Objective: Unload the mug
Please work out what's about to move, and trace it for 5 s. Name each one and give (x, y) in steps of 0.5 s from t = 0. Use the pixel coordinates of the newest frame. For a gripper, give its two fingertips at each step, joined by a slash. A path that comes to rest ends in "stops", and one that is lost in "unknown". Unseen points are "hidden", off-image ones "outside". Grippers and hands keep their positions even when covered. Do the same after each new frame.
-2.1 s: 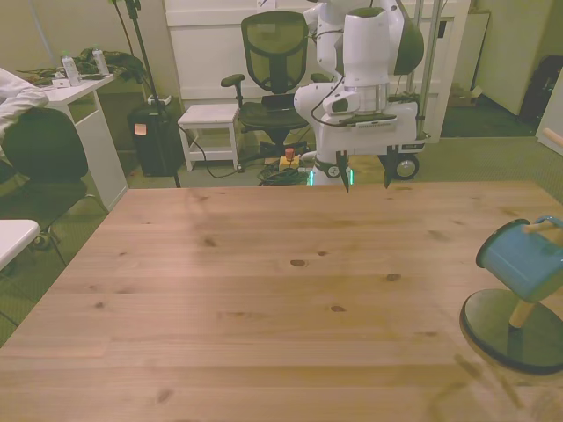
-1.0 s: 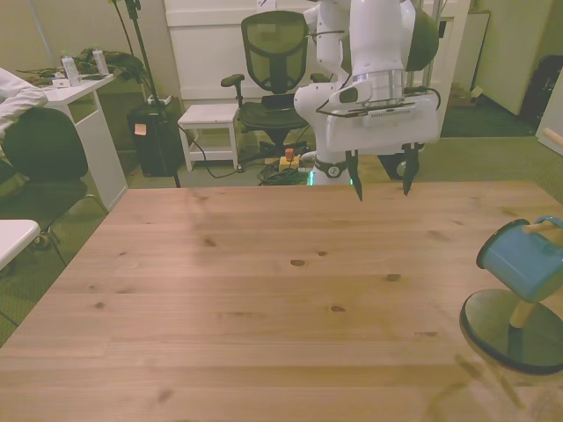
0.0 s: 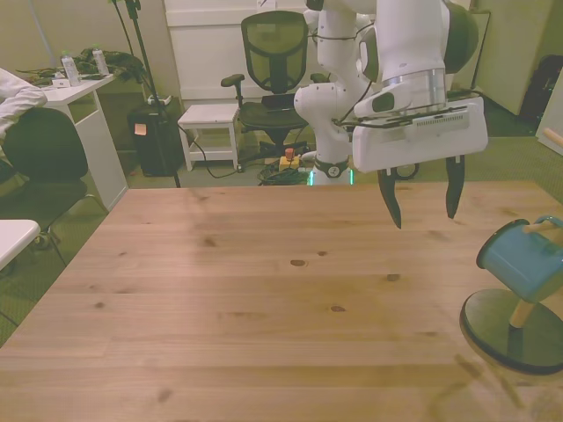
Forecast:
blue enamel mug: (525, 259) (525, 259) (525, 259) (525, 259) (525, 259) (525, 259) (525, 259) (525, 259) (525, 256) (523, 251) (521, 244)
gripper: (402, 222)/(450, 213) (408, 226)/(457, 216) (432, 253)/(478, 235) (465, 265)/(503, 244) (475, 285)/(507, 262) (491, 290)/(521, 267) (496, 290)/(522, 268) (502, 281)/(516, 269) (505, 272)/(507, 270) (508, 266)/(508, 266) (507, 253)/(507, 253)

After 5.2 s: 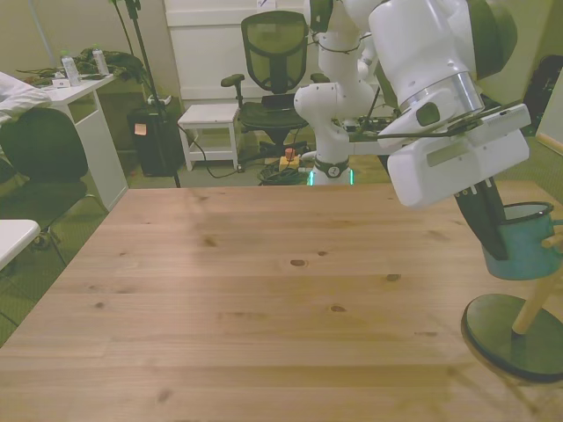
blue enamel mug: (521, 241) (504, 245) (487, 249) (452, 245) (418, 241) (388, 240) (379, 249) (377, 263) stops
gripper: (503, 251)/(503, 251) (486, 256)/(486, 256) (459, 260)/(459, 260) (417, 255)/(417, 255) (385, 239)/(385, 239) (367, 248)/(367, 248) (359, 257)/(359, 257) (357, 269)/(357, 269) (357, 270)/(357, 270) (353, 271)/(360, 269) (350, 260)/(378, 253)

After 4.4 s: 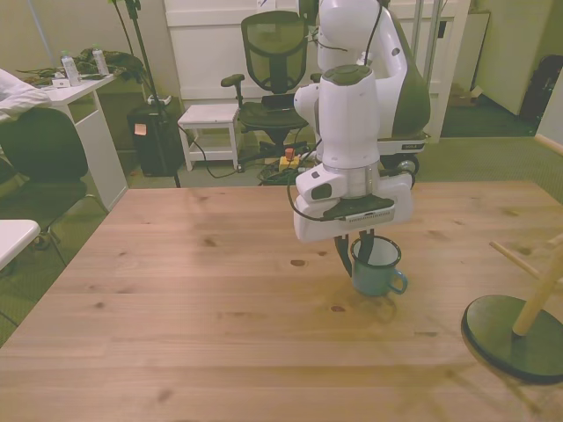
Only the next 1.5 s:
gripper: (354, 271)/(360, 269) (348, 267)/(371, 262) (366, 237)/(409, 223) (365, 213)/(408, 199)

